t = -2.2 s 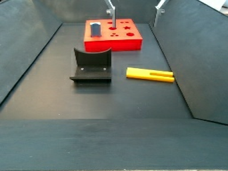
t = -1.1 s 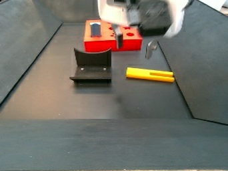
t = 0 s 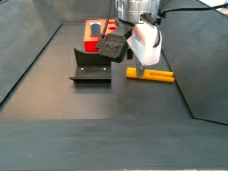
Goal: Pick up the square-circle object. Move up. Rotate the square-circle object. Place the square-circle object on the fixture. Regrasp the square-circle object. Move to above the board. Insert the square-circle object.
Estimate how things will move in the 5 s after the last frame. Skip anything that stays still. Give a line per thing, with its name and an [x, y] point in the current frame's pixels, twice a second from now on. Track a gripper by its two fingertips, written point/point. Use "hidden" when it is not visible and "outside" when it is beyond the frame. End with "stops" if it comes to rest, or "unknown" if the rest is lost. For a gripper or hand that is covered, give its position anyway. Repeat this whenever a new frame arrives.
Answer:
yellow two-pronged square-circle peg: [150, 75] [150, 75] [150, 75] [149, 74] [149, 74] [150, 72] [150, 66] [149, 57] [148, 51] [149, 52] [149, 52]
gripper: [130, 60]/[139, 75] [139, 62]/[144, 78] [147, 68]/[148, 84] [148, 73]/[148, 80] [148, 72]/[149, 79] [148, 72]/[148, 79] [150, 63]/[150, 70] [146, 55]/[146, 62] [147, 49]/[146, 56] [149, 49]/[143, 55] [151, 50]/[141, 54]

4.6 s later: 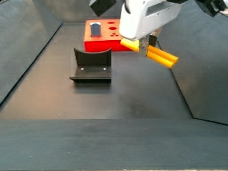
yellow two-pronged square-circle peg: [149, 52] [149, 52] [149, 56] [148, 61] [146, 69] [144, 78] [142, 81] stops
gripper: [150, 50]/[143, 55] [152, 51]/[141, 54] [153, 52]/[140, 53] [153, 57]/[140, 57] [150, 69]/[138, 70] [148, 78]/[137, 78] [154, 77]/[129, 78] [157, 65]/[130, 65] [160, 52]/[132, 54] [156, 54]/[134, 61] [152, 52]/[138, 64]

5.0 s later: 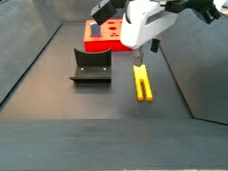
gripper: [152, 52]/[138, 64] [148, 51]/[143, 66] [143, 50]/[149, 66] [139, 50]/[154, 66] [135, 52]/[158, 64] [132, 53]/[160, 62] [131, 56]/[161, 59] [132, 59]/[160, 60] [131, 70]/[158, 71] [130, 78]/[155, 79] [136, 80]/[147, 80]

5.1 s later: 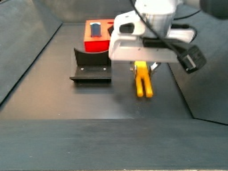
yellow two-pronged square-circle peg: [143, 78] [145, 67] [149, 51] [153, 35] [146, 15] [131, 3] [119, 0] [107, 10] [97, 16] [92, 20] [93, 34]
gripper: [136, 78]/[147, 79] [137, 66]/[150, 67] [139, 54]/[152, 54] [141, 37]/[156, 38] [137, 17]/[152, 18] [122, 2]/[136, 2] outside [100, 8]/[114, 8] [88, 16]/[102, 17] [84, 15]/[98, 16] [86, 31]/[99, 31]

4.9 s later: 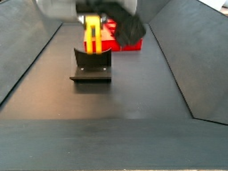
yellow two-pronged square-circle peg: [93, 32] [93, 42] [93, 52] [93, 54] stops
gripper: [86, 27]/[99, 27] [86, 48]/[98, 48] [86, 56]/[98, 55] [78, 51]/[104, 51] [74, 32]/[103, 32] [79, 26]/[108, 25] [94, 25]/[124, 25] [114, 32]/[141, 33] [117, 33]/[139, 37] [119, 34]/[137, 40] [121, 35]/[133, 40]

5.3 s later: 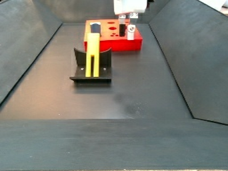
yellow two-pronged square-circle peg: [93, 54] [93, 54] [93, 54] [93, 54] [93, 54] [92, 51] [88, 39] [84, 27] [81, 11] [77, 1] [74, 0]
gripper: [122, 36]/[130, 39] [125, 38]/[128, 38] [118, 38]/[118, 37] [108, 39]/[107, 37] [100, 39]/[97, 37] [95, 39]/[90, 37] [89, 37]/[87, 35] [85, 15]/[81, 12] outside outside outside

